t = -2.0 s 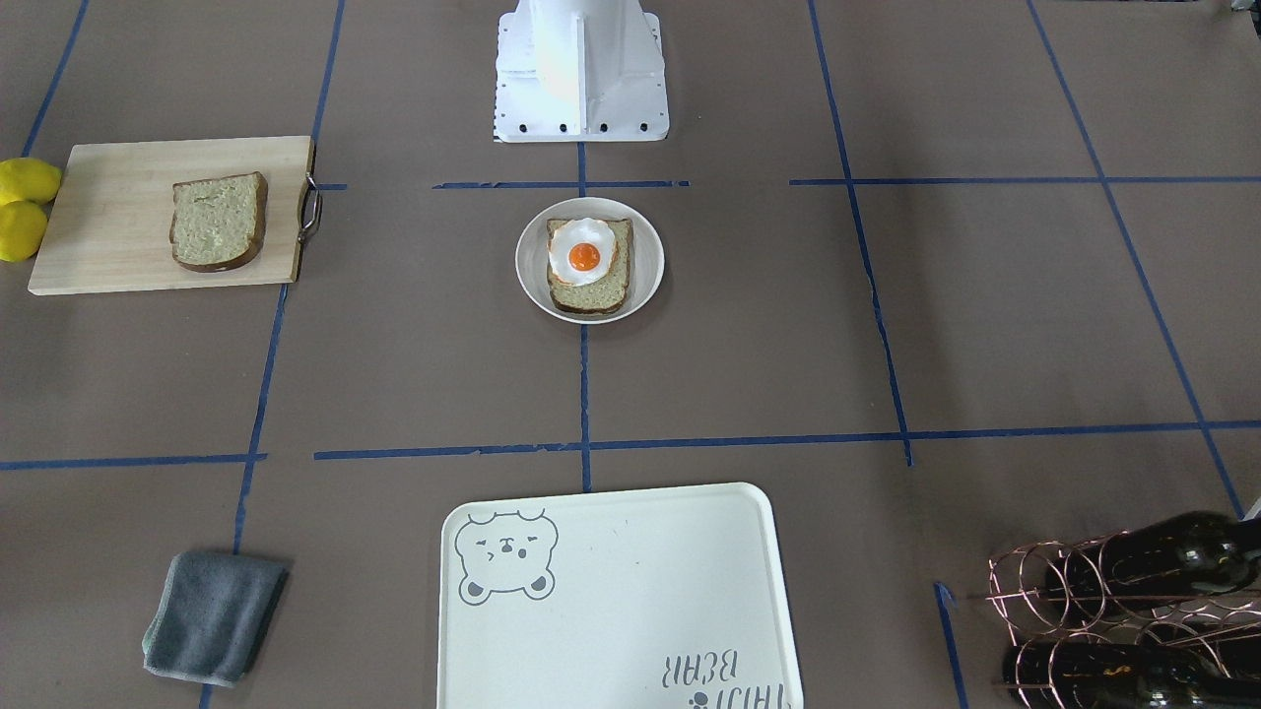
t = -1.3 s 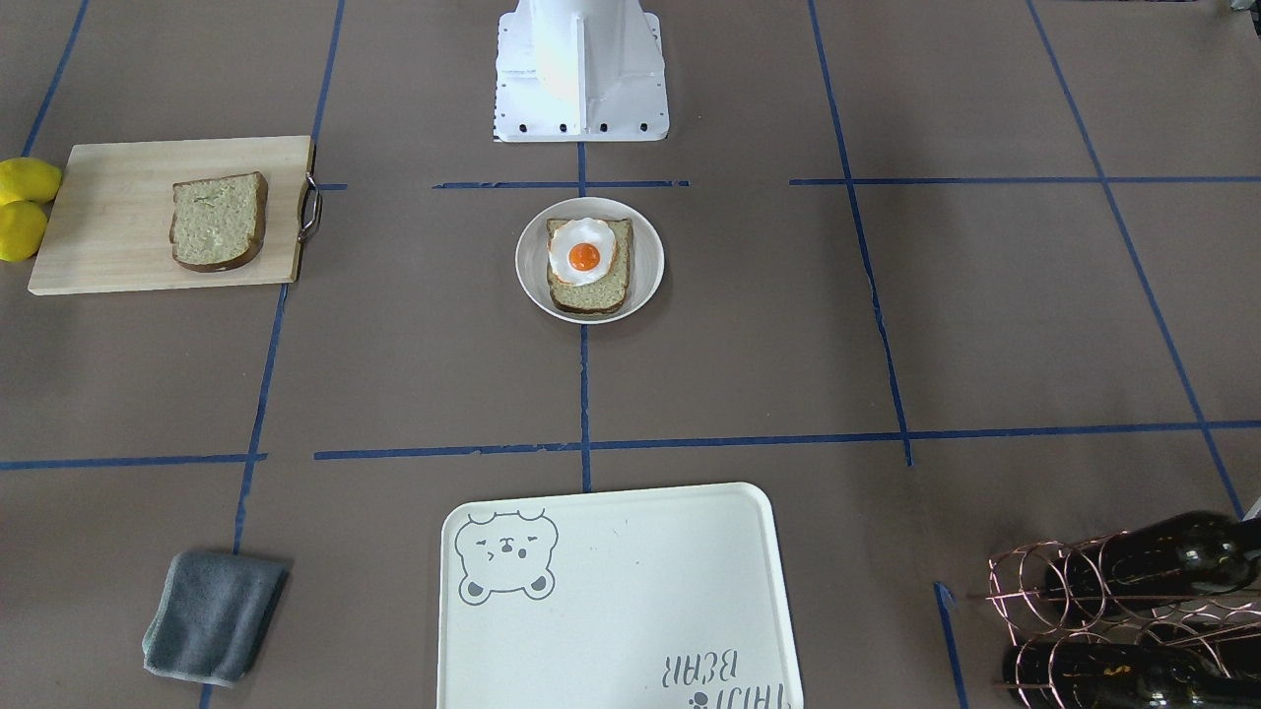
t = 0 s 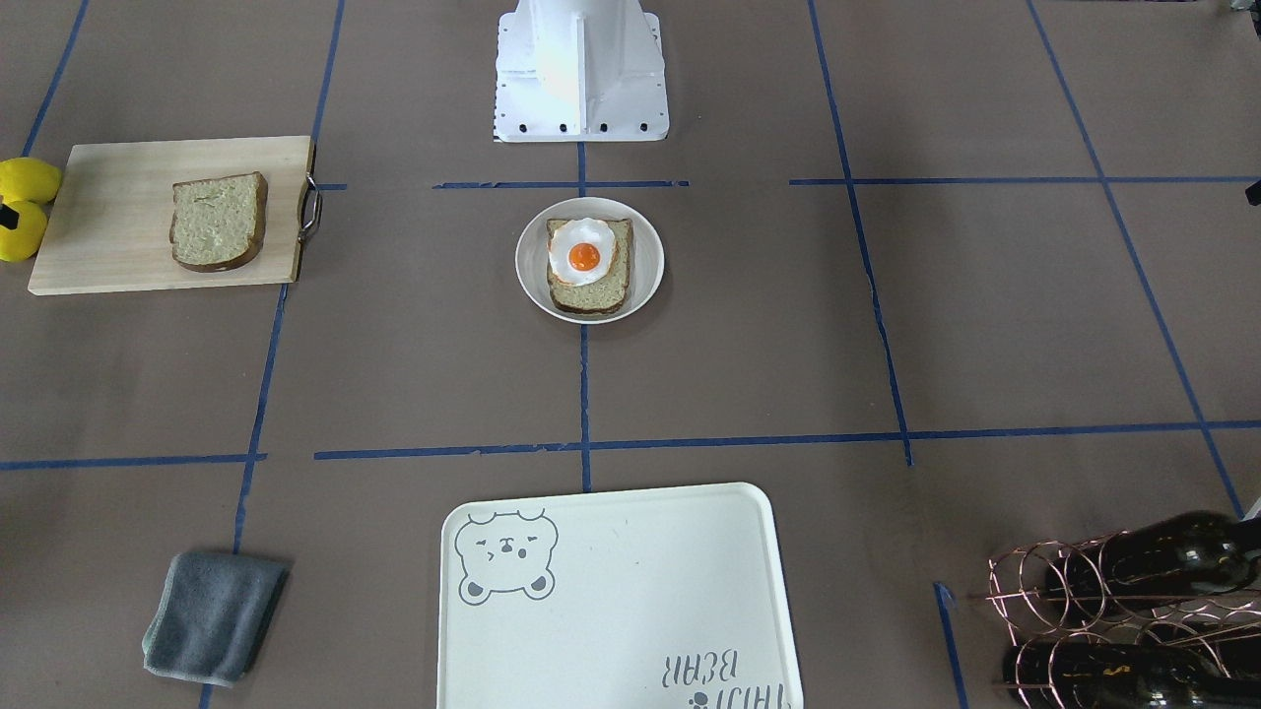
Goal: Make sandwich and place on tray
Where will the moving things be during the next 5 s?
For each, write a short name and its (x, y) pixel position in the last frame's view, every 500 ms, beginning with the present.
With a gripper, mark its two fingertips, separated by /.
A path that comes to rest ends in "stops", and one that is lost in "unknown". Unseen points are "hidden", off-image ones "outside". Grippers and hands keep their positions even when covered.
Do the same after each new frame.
plain bread slice: (219, 219) (219, 219) (219, 219) (219, 219) (216, 219) (214, 220) (269, 220) (351, 218) (433, 217) (496, 226) (557, 237)
robot's left gripper: outside/(1250, 201) outside/(1234, 212) (1251, 244)/(1190, 223) stops
robot's right gripper: (15, 225)/outside (140, 216)/(79, 227) (196, 207)/(143, 212) (200, 213)/(159, 216) (189, 219)/(174, 220) (185, 217)/(179, 217) (193, 208)/(187, 209) (238, 204)/(235, 205) (391, 211)/(388, 213) (536, 207)/(533, 208) (569, 221)/(565, 222)

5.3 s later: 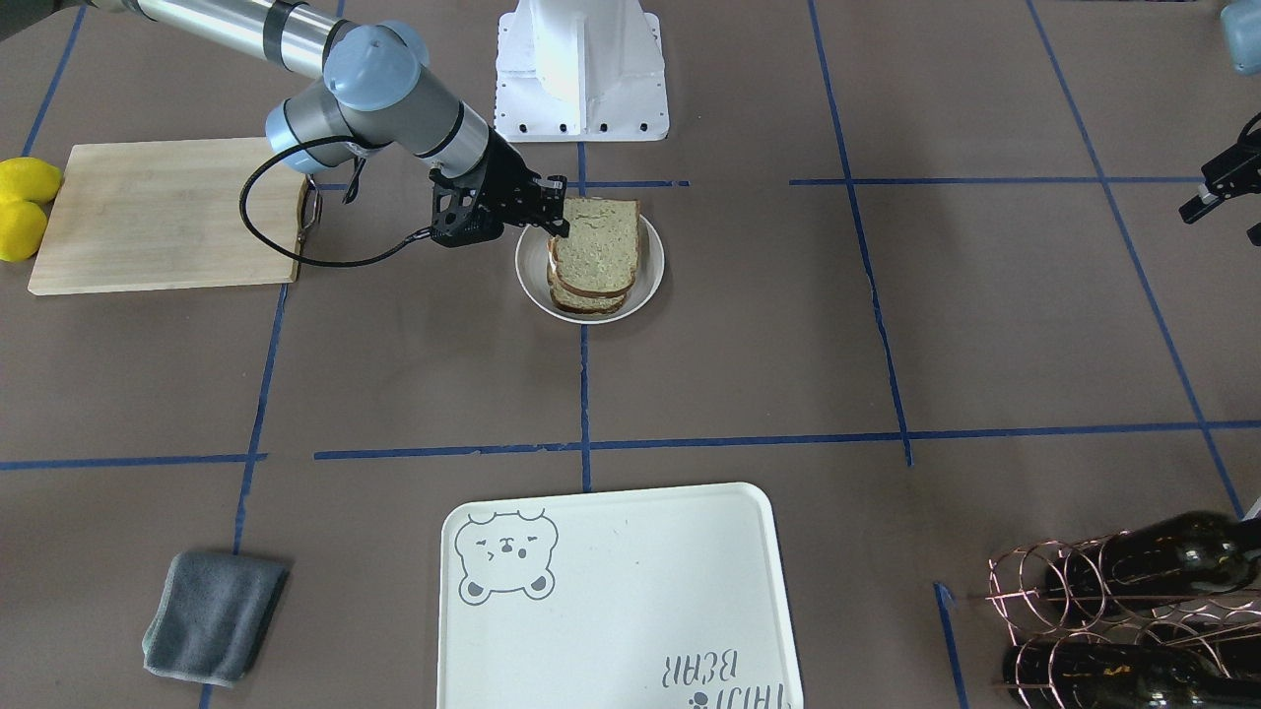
plain bread slice: (595, 244) (596, 247) (597, 248) (597, 248) (597, 248) (597, 248) (597, 248) (597, 248) (597, 248) (588, 251) (588, 310)
round white plate: (589, 260) (589, 260) (589, 260) (589, 260) (589, 260) (589, 260) (589, 260) (589, 260) (589, 260) (581, 265) (582, 325)
egg-topped bread slice: (589, 264) (589, 264) (589, 264) (589, 264) (589, 264) (589, 264) (589, 264) (589, 264) (589, 264) (581, 269) (580, 329)
fried egg: (581, 252) (581, 252) (581, 252) (581, 252) (581, 252) (581, 252) (581, 252) (581, 252) (581, 252) (573, 257) (571, 317)
robot's left gripper: (1248, 241)/(1186, 219) (1235, 244)/(1173, 223) (1139, 255)/(1082, 232) (939, 257)/(883, 236) (760, 244)/(706, 235) (697, 254)/(664, 252) (679, 248)/(650, 246) (669, 253)/(646, 251) (661, 253)/(645, 252) (650, 248)/(648, 248) (635, 245)/(633, 245)
robot's right gripper: (567, 236)/(564, 237) (574, 236)/(552, 240) (549, 223)/(496, 234) (403, 263)/(352, 265) (283, 275)/(234, 276) (264, 267)/(214, 270) stops

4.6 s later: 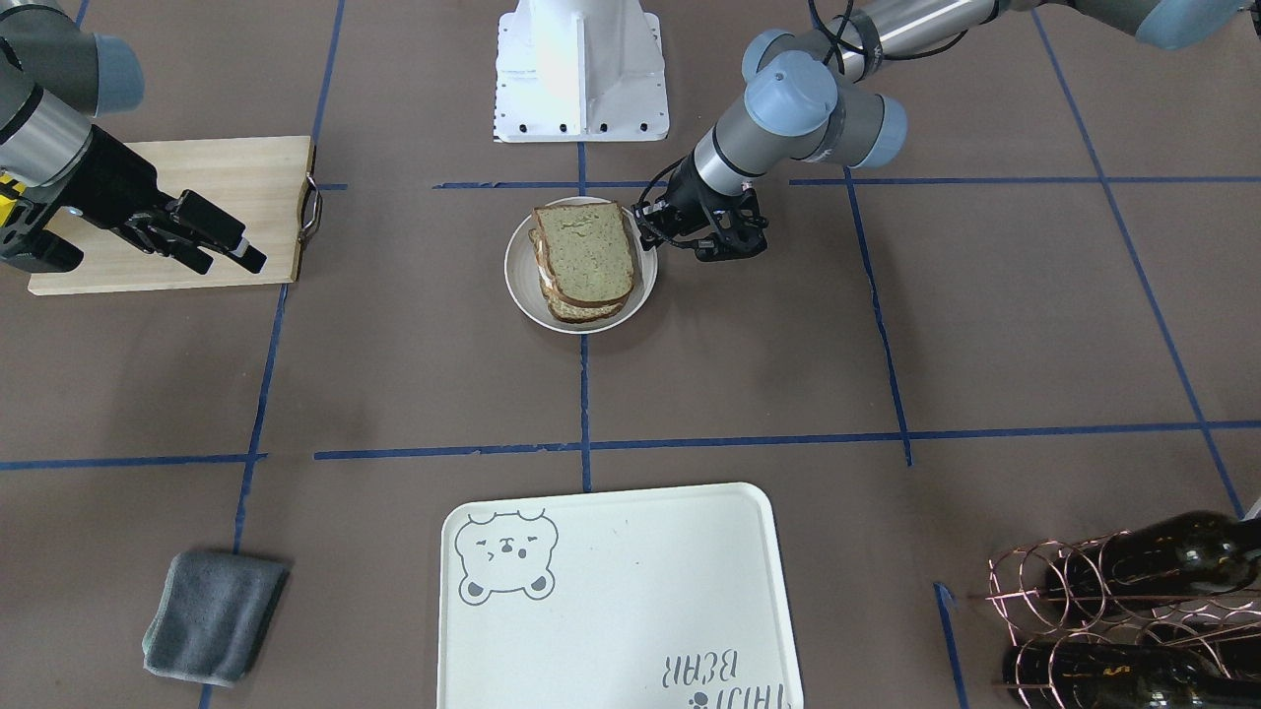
plain bread slice: (585, 252) (589, 326) (593, 399) (602, 474) (616, 551) (623, 586) (623, 585) (626, 579) (629, 572) stops
round white plate: (579, 266) (582, 341) (586, 416) (595, 493) (611, 570) (618, 605) (617, 601) (620, 595) (623, 588) stops
egg-topped bread slice: (579, 270) (580, 346) (581, 422) (589, 498) (605, 573) (613, 607) (613, 605) (616, 598) (619, 590) stops
fried egg: (571, 258) (571, 334) (571, 410) (579, 486) (594, 563) (601, 597) (601, 595) (604, 588) (607, 580) stops
robot's left gripper: (646, 245)/(644, 245) (635, 255)/(633, 256) (633, 343)/(631, 345) (638, 468)/(636, 470) (654, 521)/(653, 523) (649, 523)/(648, 525) (655, 515)/(647, 525) (714, 460)/(705, 468) (814, 387)/(797, 389) (979, 359)/(933, 350) (1188, 302)/(1111, 276)
robot's right gripper: (262, 269)/(213, 270) (262, 269)/(213, 270) (263, 267)/(213, 269) (262, 269)/(212, 271) (262, 270)/(212, 272) (261, 271)/(211, 273) (262, 271)/(212, 273) (243, 277)/(193, 279) (166, 287)/(112, 292) (55, 286)/outside outside

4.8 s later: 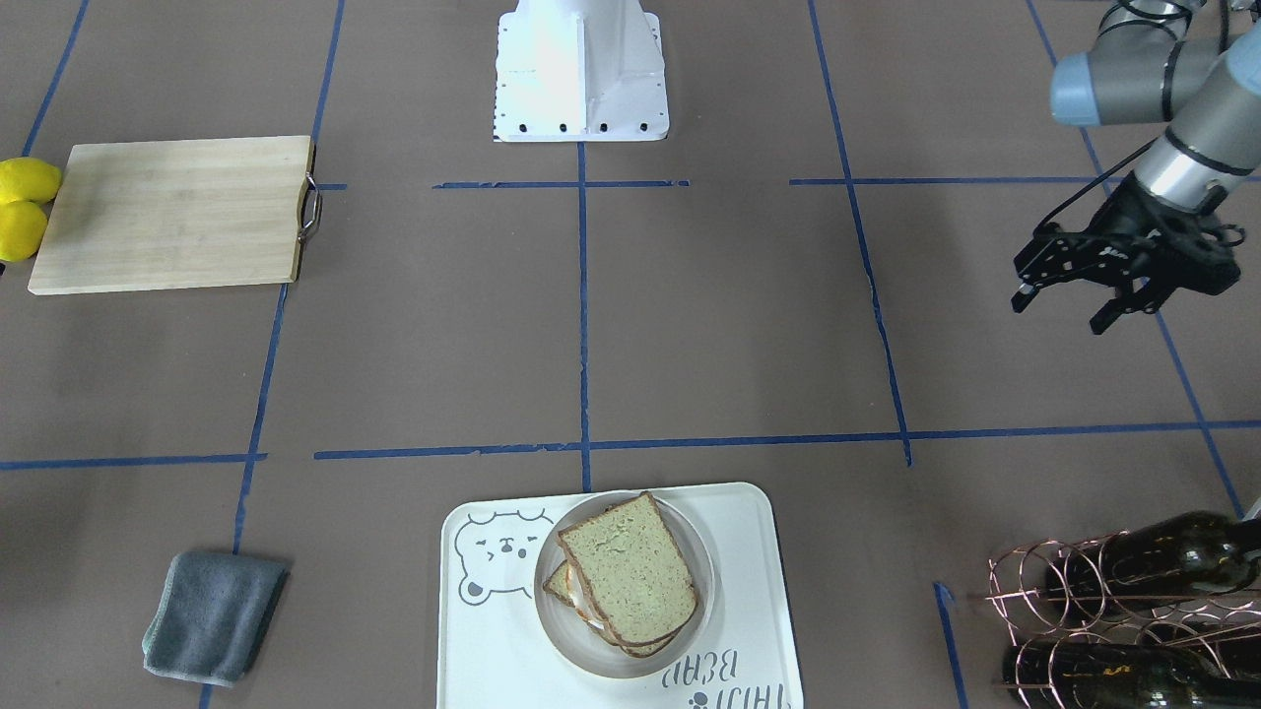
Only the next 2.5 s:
robot's left gripper: (1087, 332)/(1016, 311) (1240, 275)/(1162, 248) outside/(1209, 221) outside/(1248, 199) outside outside
robot's right gripper: (0, 278)/outside outside outside outside outside outside

